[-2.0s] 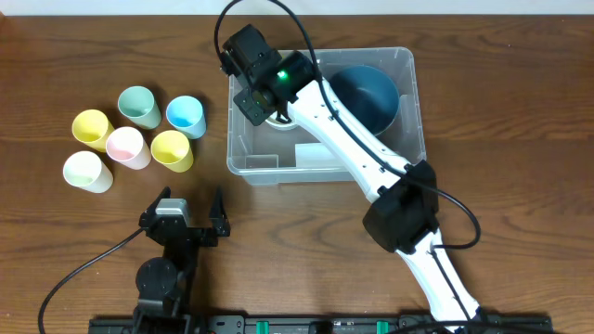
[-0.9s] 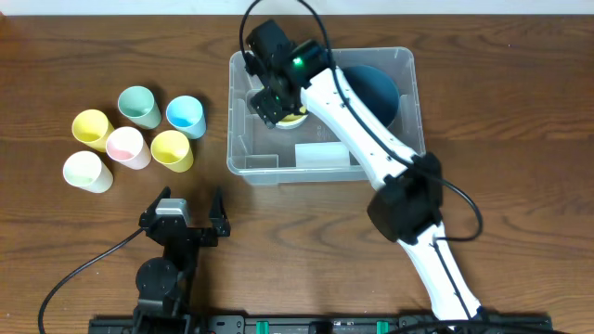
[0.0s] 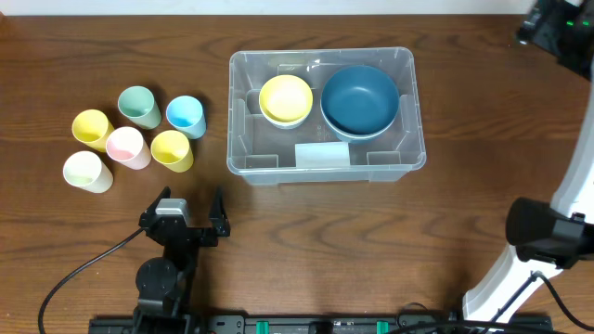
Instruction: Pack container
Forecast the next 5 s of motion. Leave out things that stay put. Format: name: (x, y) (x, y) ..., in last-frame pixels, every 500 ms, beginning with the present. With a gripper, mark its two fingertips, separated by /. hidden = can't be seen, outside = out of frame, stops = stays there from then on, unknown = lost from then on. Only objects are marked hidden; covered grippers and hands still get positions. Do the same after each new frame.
blue cup: (187, 117) (187, 117) (187, 117) (187, 117) (187, 117) (187, 117) (187, 117) (187, 116) (184, 108) hidden (301, 135)
robot's left gripper: (169, 188)/(218, 188) (180, 189)/(227, 193) (153, 127)/(213, 132) (153, 66)/(207, 61) (163, 104)/(206, 92) (171, 108)/(213, 101) (176, 98)/(215, 94) (196, 117)/(210, 115) (195, 100)/(196, 99) (235, 79)/(236, 79) (311, 129)/(312, 130)
robot's right gripper: (524, 27)/(576, 55) (549, 36)/outside stops

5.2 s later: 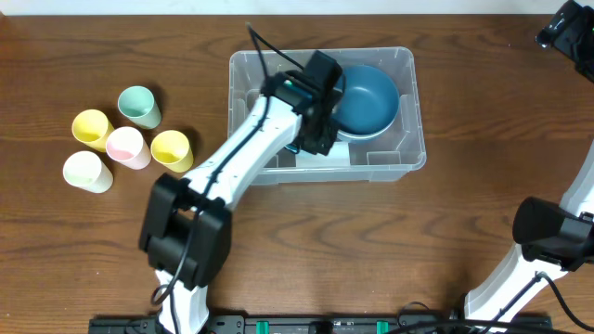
blue cup: (301, 135) (315, 140) stops
yellow cup: (173, 151) (173, 151) (173, 151) hidden (173, 151) (175, 153) hidden hidden hidden hidden (318, 139)
robot's left gripper: (317, 144)/(318, 144) (315, 142)/(340, 154) (312, 129)/(347, 146) (164, 93)/(215, 90) (172, 138)/(207, 130) (194, 150)/(195, 149) (195, 115)/(196, 115) (303, 107)/(304, 108) (325, 136)/(326, 136) (311, 129)/(342, 144) (202, 66)/(250, 71)

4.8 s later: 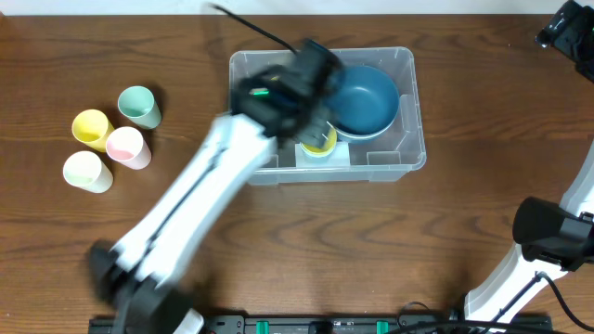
green cup: (140, 108) (140, 108) (140, 108) hidden hidden hidden (257, 154) (259, 158) stops
robot's left gripper: (288, 115)/(324, 130) (113, 60)/(157, 49) (139, 96)/(173, 87) (156, 111)/(161, 110) (181, 65)/(182, 65) (267, 122)/(268, 123) (274, 154)/(275, 154) (266, 160)/(289, 165) (251, 110)/(279, 115) (129, 85)/(165, 76) (127, 138)/(154, 127)

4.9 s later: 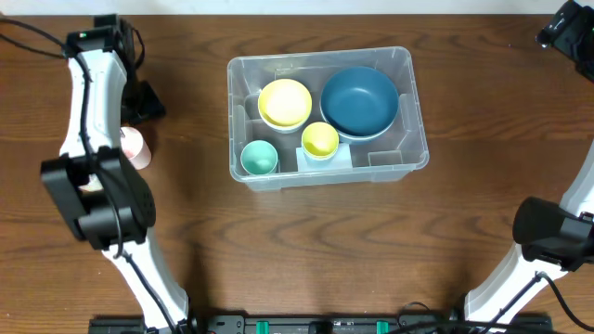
pink cup: (129, 148) (126, 148) (156, 133) (221, 138) (259, 149) (259, 156) stops
yellow cup: hidden hidden (95, 131) (95, 131) (95, 131) (95, 131) (95, 131) (95, 131) (95, 131) (105, 128) (117, 125)
robot's left gripper: (124, 133)/(152, 122) (144, 144)/(145, 144) (173, 127)/(173, 127) (254, 117)/(256, 117) (275, 157)/(276, 157) (254, 151)/(290, 160) (143, 71)/(188, 61) (94, 99)/(129, 81) (95, 119)/(128, 101) (112, 130)/(128, 122) (132, 117)/(133, 117)

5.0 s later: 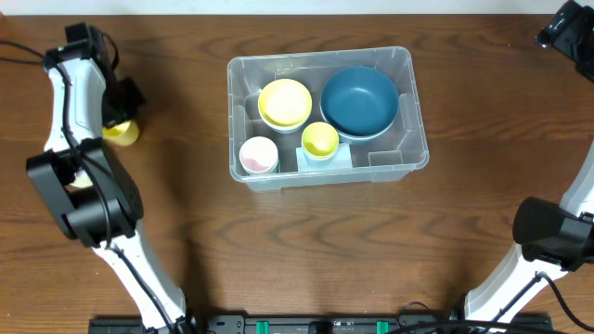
yellow cup: (117, 125) (189, 126) (261, 127) (319, 129) (320, 134) stops
white cup: (88, 173) (88, 173) (88, 173) (88, 173) (88, 173) (88, 173) (88, 173) (88, 173) (88, 173) (92, 173) (126, 160)
robot's left gripper: (132, 117)/(133, 117) (237, 62)/(238, 62) (326, 120)/(327, 121) (325, 129)/(326, 129) (330, 134)/(331, 135) (314, 123)/(340, 143) (139, 107)/(180, 100) (100, 180)/(127, 158) (87, 161)/(115, 138) (101, 169)/(126, 151) (116, 163)/(117, 162)

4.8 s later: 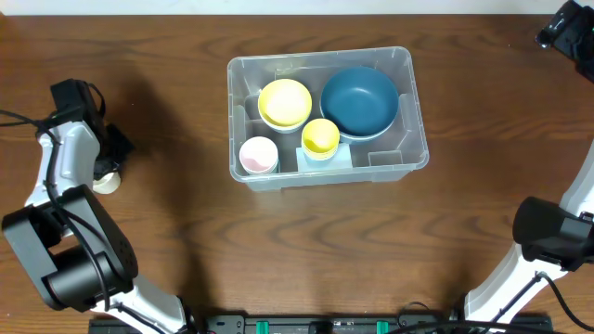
white cup: (97, 173) (169, 141) (226, 114) hidden (258, 153) hidden (258, 153) stops
robot's left gripper: (113, 162)/(113, 161) (138, 126)/(139, 126) (253, 129)/(254, 130) (272, 150)/(273, 150) (249, 146)/(281, 155) (227, 139)/(271, 149) (162, 164)/(227, 187) (107, 247)/(178, 273) (103, 263)/(174, 272) (157, 182)/(215, 193) (183, 186)/(232, 196)

